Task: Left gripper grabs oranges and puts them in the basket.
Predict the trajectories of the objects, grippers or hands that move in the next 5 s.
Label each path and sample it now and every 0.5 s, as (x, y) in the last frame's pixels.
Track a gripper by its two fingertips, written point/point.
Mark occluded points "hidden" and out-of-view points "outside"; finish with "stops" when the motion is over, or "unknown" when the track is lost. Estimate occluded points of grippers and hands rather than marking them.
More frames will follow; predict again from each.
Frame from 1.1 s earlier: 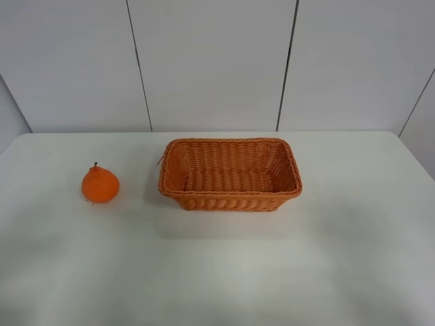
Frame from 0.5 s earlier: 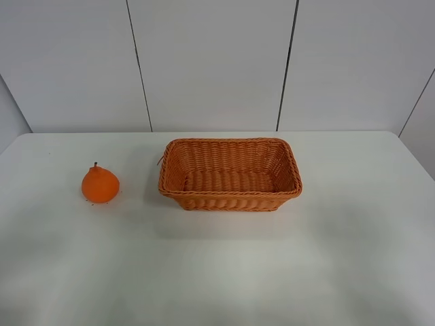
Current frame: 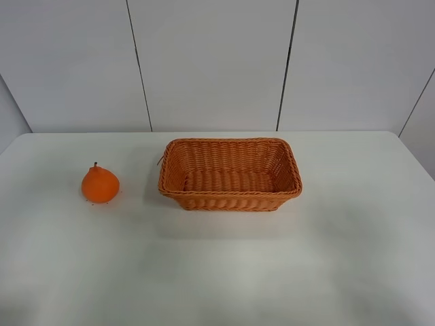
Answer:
orange with stem: (100, 184) (100, 184) (100, 184) (100, 184) (100, 185) (94, 163) (100, 129) (141, 131) (200, 156) (208, 175) (207, 177)
black robot gripper: outside (21, 139)/(66, 137) (76, 148)/(109, 147) (80, 170)/(112, 170) (84, 178)/(108, 180) (83, 152)/(97, 158) (88, 118)/(104, 125) (129, 120)/(144, 127) (192, 144)/(204, 152) (199, 163)/(214, 171) (185, 147)/(215, 155)

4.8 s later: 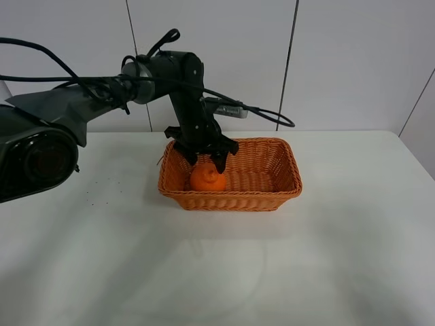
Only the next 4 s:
black robot gripper: (192, 164)/(221, 173) (175, 122)/(206, 127) (113, 111)/(144, 113) (85, 117)/(117, 117) (51, 111)/(88, 109) outside outside outside outside

